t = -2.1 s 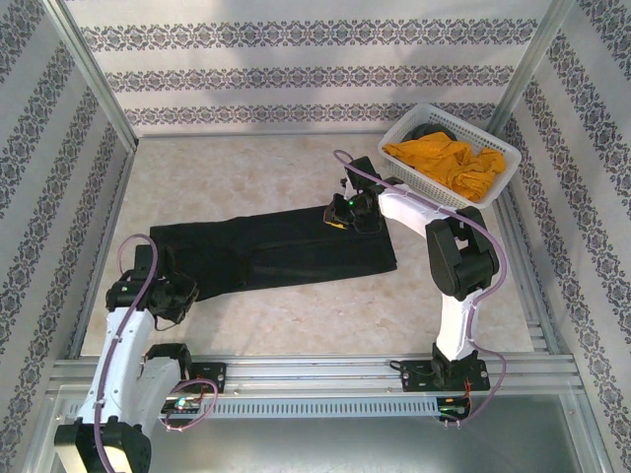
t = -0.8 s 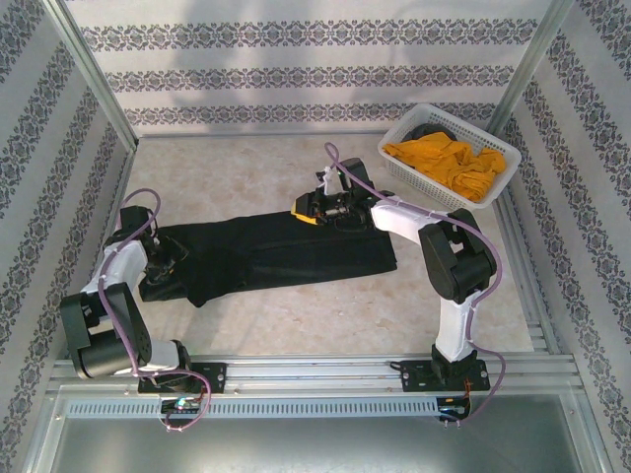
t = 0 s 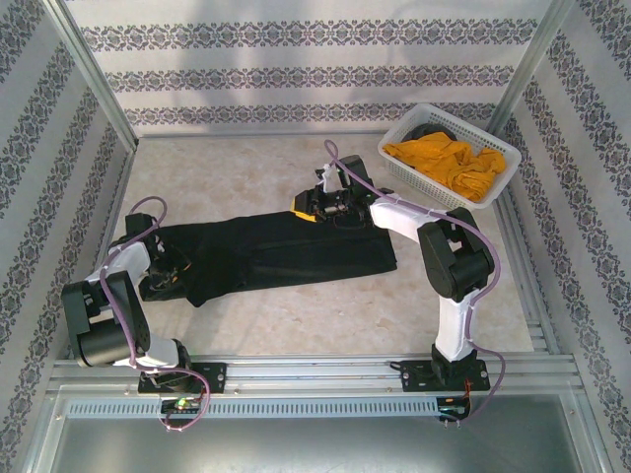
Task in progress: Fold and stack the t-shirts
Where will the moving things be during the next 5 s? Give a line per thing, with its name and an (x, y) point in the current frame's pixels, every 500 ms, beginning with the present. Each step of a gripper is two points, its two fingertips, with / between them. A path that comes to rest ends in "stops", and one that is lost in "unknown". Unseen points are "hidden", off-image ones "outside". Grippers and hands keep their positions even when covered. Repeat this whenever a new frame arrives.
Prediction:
black t-shirt: (268, 254) (268, 254) (268, 254) (268, 254) (269, 253) (269, 252) (269, 252) (274, 248) (287, 240) (297, 232) (299, 233)
robot's left gripper: (177, 275)/(186, 267) (185, 270)/(186, 270) (180, 266)/(186, 259) (184, 264)/(184, 264) (175, 245)/(175, 245) (171, 239)/(172, 238) (151, 247)/(161, 238) (201, 270)/(207, 261) (217, 212)/(223, 204) (283, 170)/(289, 163) (278, 168)/(289, 156)
robot's right gripper: (291, 208)/(297, 213) (292, 210)/(297, 214) (292, 210)/(297, 214) (292, 210)/(297, 214) (295, 214)/(300, 218) (302, 215)/(306, 218) (334, 214)/(337, 216) (359, 222)/(362, 223) (365, 259)/(369, 260) (308, 297)/(313, 298) (318, 285)/(331, 289)

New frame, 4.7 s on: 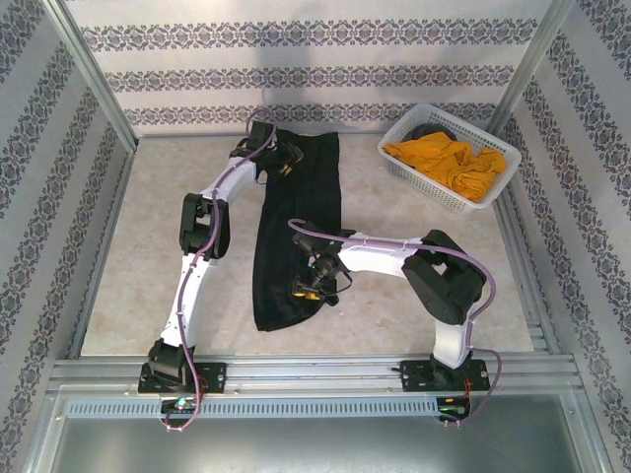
black t-shirt: (299, 230) (299, 235) (299, 235) (299, 235) (304, 236) (304, 224) (304, 201) (304, 197) (304, 197) (303, 208) (302, 226)
robot's left gripper: (290, 167)/(298, 158) (265, 188)/(276, 176) (237, 311)/(252, 300) (255, 329)/(265, 322) (271, 333)/(271, 333) (276, 285)/(276, 285) (272, 210)/(272, 210) (268, 204)/(278, 192) (257, 263)/(266, 249) (270, 255)/(273, 249) (272, 244)/(272, 244)
robot's right gripper: (299, 294)/(307, 296) (335, 295)/(350, 300) (327, 317)/(343, 320) (336, 320)/(339, 321) (345, 325)/(345, 325) (343, 287)/(343, 288) (337, 213)/(337, 214) (333, 198)/(345, 206) (340, 241)/(353, 251) (336, 250)/(344, 258) (341, 244)/(342, 245)

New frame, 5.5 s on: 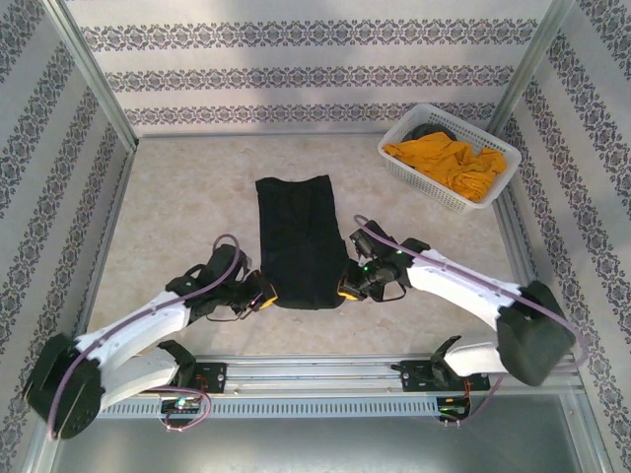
black t-shirt: (301, 244) (301, 221) (301, 213) (301, 209) (295, 205) (274, 196) (241, 185) (187, 172) stops
robot's left gripper: (275, 297)/(275, 297) (268, 240)/(269, 240) (259, 185)/(262, 181) (269, 205)/(276, 192) (311, 253)/(318, 235) (324, 235)/(324, 228) (257, 208)/(257, 208) (197, 197)/(197, 196) (185, 203)/(197, 176) (168, 221)/(203, 204) (166, 237)/(200, 228)
robot's right gripper: (343, 293)/(343, 293) (342, 236)/(343, 236) (325, 171)/(330, 176) (335, 188)/(348, 198) (345, 224)/(356, 235) (360, 224)/(370, 236) (359, 227)/(369, 238) (353, 221)/(363, 233) (349, 200)/(368, 219) (423, 198)/(460, 211) (420, 219)/(454, 224)

